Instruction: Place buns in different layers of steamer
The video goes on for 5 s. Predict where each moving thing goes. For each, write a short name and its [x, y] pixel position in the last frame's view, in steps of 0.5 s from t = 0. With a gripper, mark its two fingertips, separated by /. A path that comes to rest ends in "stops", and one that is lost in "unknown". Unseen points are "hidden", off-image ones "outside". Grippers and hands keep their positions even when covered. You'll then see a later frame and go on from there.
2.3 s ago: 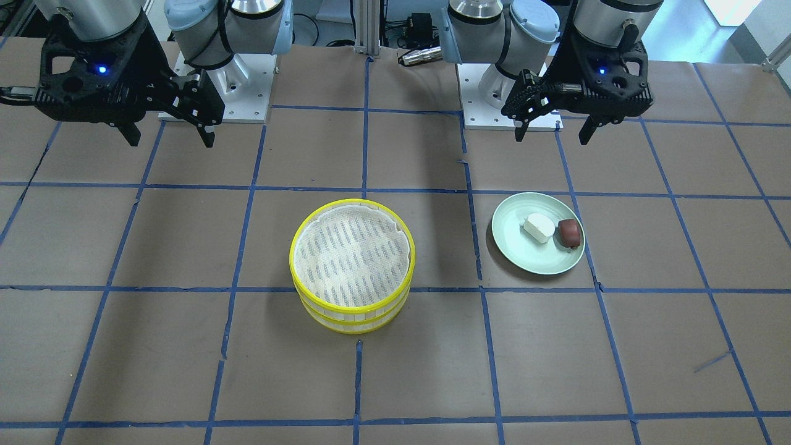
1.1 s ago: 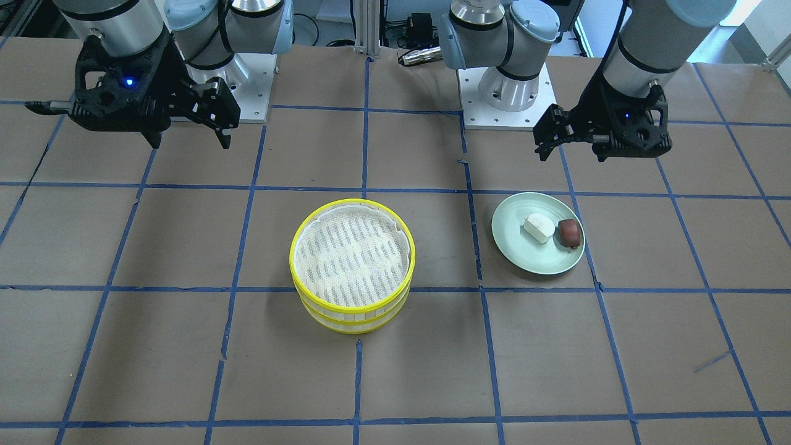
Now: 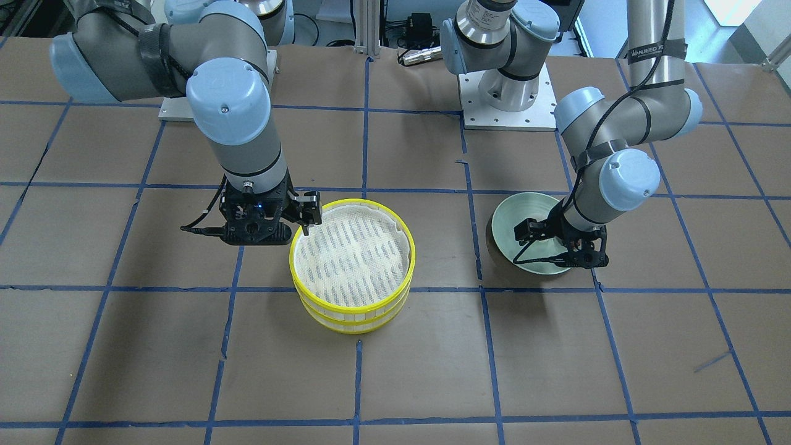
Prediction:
yellow-rimmed steamer layer: [352, 261] [352, 261] [346, 259] [324, 252] [303, 245] [198, 258] [185, 259] [188, 259] [211, 261] [277, 266] [311, 262]
white bun: hidden hidden hidden hidden hidden [425, 260] hidden hidden hidden [355, 284] hidden
robot's left gripper: [561, 240]/[522, 240] [558, 233]/[519, 234] [554, 232]/[524, 233] [547, 240]/[542, 240] [558, 255]/[553, 255] [448, 254]/[445, 254] [357, 270]/[353, 270] [367, 266]/[331, 267] [470, 270]/[420, 268] [587, 223]/[541, 221] [596, 215]/[555, 214]
robot's right gripper: [305, 230]/[260, 231] [314, 255]/[275, 252] [299, 254]/[289, 252] [289, 242]/[285, 241] [195, 245]/[191, 244] [125, 257]/[120, 257] [125, 255]/[120, 255] [126, 254]/[122, 254] [143, 253]/[138, 253] [224, 250]/[220, 249] [290, 243]/[286, 242]

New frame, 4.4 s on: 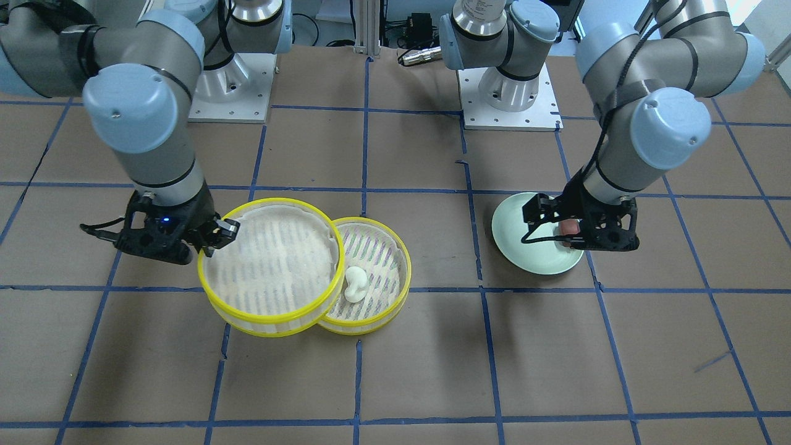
yellow-rimmed steamer layer: [272, 267] [306, 263] [340, 258] [350, 258] stops
brown bun: [570, 232] [570, 232] [570, 232] [563, 238] [554, 246] [545, 255] [517, 257] [485, 258] [448, 258] [397, 256] [371, 249]
robot's left gripper: [576, 228]/[529, 227] [596, 213]/[555, 212] [592, 225]/[553, 224] [571, 230]/[551, 229] [567, 237]/[563, 237] [548, 248]/[544, 248] [526, 256]/[522, 256] [487, 255]/[483, 255] [429, 249]/[424, 250] [380, 249]/[376, 250] [384, 249]/[364, 253]
robot's right gripper: [211, 251]/[206, 250] [288, 244]/[283, 243] [293, 238]/[289, 236] [294, 239]/[290, 238] [296, 240]/[292, 239] [297, 241]/[293, 240] [297, 242]/[293, 241] [303, 246]/[279, 239] [228, 229]/[170, 223] [207, 145]/[140, 144] [218, 131]/[151, 132]

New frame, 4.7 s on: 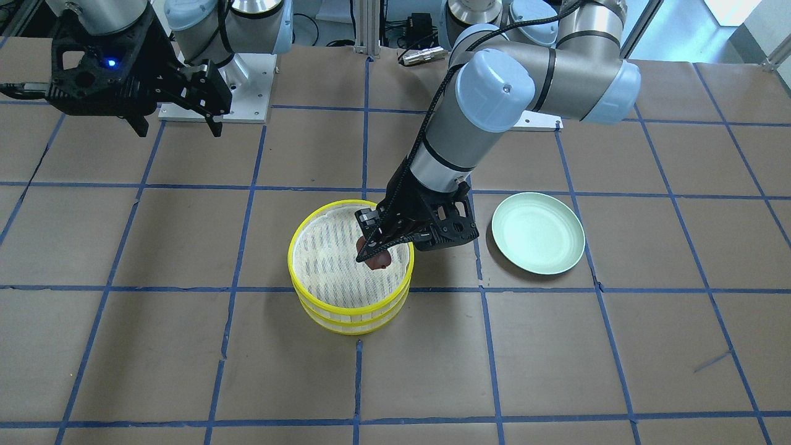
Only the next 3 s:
brown bun: [376, 255] [367, 244] [358, 234] [350, 225] stops
robot's left gripper: [376, 249]/[371, 250] [397, 245]/[357, 252] [404, 245]/[358, 253] [485, 247]/[432, 247] [571, 166]/[517, 166] [583, 132]/[527, 133] [583, 132]/[527, 132]

